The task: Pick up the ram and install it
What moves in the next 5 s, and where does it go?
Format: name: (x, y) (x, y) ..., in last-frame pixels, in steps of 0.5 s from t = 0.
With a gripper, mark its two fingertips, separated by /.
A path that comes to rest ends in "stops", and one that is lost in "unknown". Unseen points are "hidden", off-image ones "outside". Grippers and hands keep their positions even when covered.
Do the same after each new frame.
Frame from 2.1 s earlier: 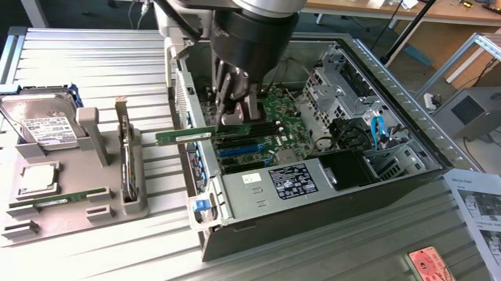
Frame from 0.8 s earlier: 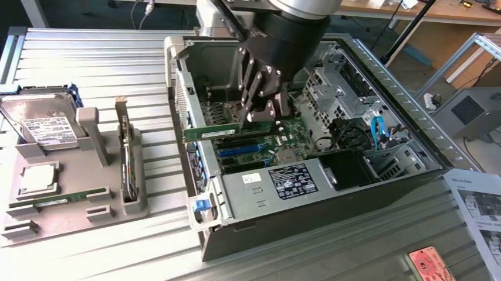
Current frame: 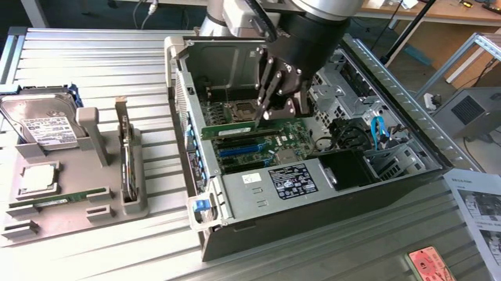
green RAM stick: (244, 128) (254, 127) (264, 126) (272, 125) (278, 124) (279, 124) (281, 124) (280, 120) (279, 117) (278, 113) (277, 109)
gripper: (263, 121)/(263, 122) (272, 120)/(272, 121) (281, 119)/(281, 120) (288, 118)/(289, 119) (295, 117)/(296, 118) (299, 116)/(299, 117) (298, 116)/(299, 117) (298, 114)/(298, 115) (296, 111)/(297, 112) (295, 108)/(295, 109) (293, 104)/(294, 105)

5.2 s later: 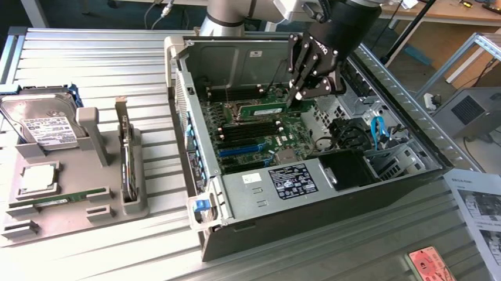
green RAM stick: (277, 108) (275, 103) (273, 99) (271, 94) (270, 91) stops
gripper: (292, 102)/(293, 103) (290, 98)/(291, 99) (289, 94)/(289, 95) (286, 90)/(287, 91) (284, 86)/(285, 87) stops

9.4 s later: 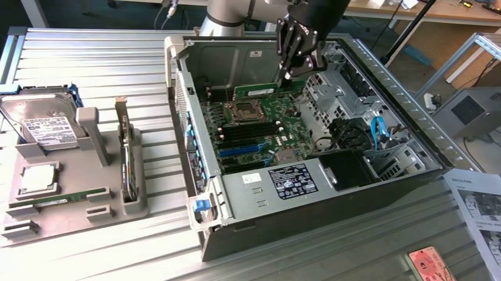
gripper: (283, 84)/(283, 84) (282, 85)/(283, 85) (282, 86)/(282, 87) (281, 87)/(282, 88) (281, 89)/(281, 90) (280, 91)/(280, 92) stops

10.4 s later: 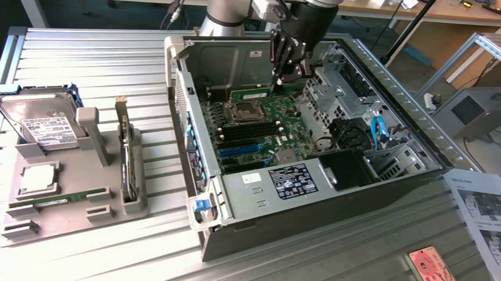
green RAM stick: (264, 93) (262, 97) (261, 101) stops
gripper: (275, 89)/(276, 89) (274, 94)/(274, 94) (272, 98)/(272, 98) stops

